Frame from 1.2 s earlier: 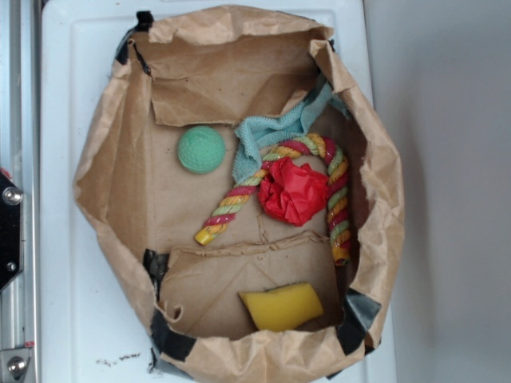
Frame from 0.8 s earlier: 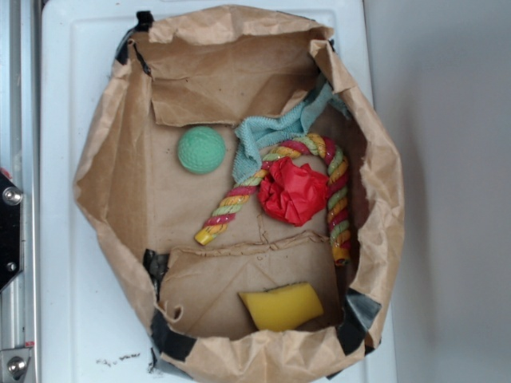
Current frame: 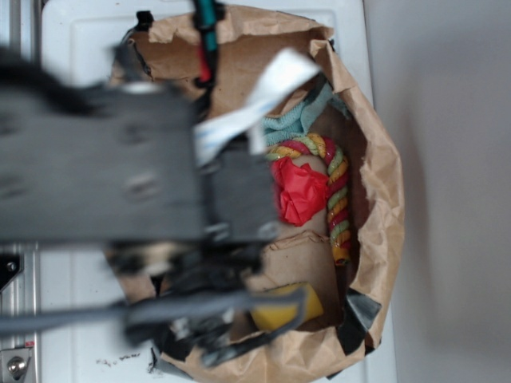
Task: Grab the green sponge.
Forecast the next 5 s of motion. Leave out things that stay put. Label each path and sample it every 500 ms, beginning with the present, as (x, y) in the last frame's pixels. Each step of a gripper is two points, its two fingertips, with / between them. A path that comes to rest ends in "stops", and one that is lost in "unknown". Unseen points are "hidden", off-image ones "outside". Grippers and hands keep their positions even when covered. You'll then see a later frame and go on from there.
yellow and green sponge: (282, 306) (282, 306) (282, 306) (282, 306) (282, 306) (282, 308) (282, 310) (283, 310) (283, 307) (282, 301) (281, 295)
black robot gripper: (180, 271)/(180, 191) (259, 249)/(254, 166) (283, 247)/(275, 164) (271, 272)/(258, 191) (249, 313)/(228, 235) (273, 324)/(250, 250) (293, 333)/(267, 265) (298, 332)/(275, 278) (297, 327)/(281, 284) (296, 321)/(283, 280) (295, 316)/(286, 277)

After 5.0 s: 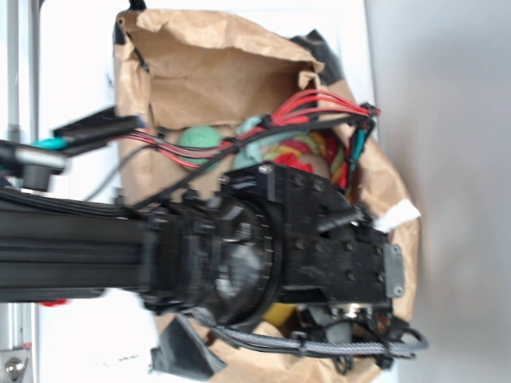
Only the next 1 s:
yellow and green sponge: (281, 295) (261, 243) (241, 191)
black robot gripper: (295, 316)/(286, 277) (279, 264)/(270, 223) (263, 212)/(254, 169)

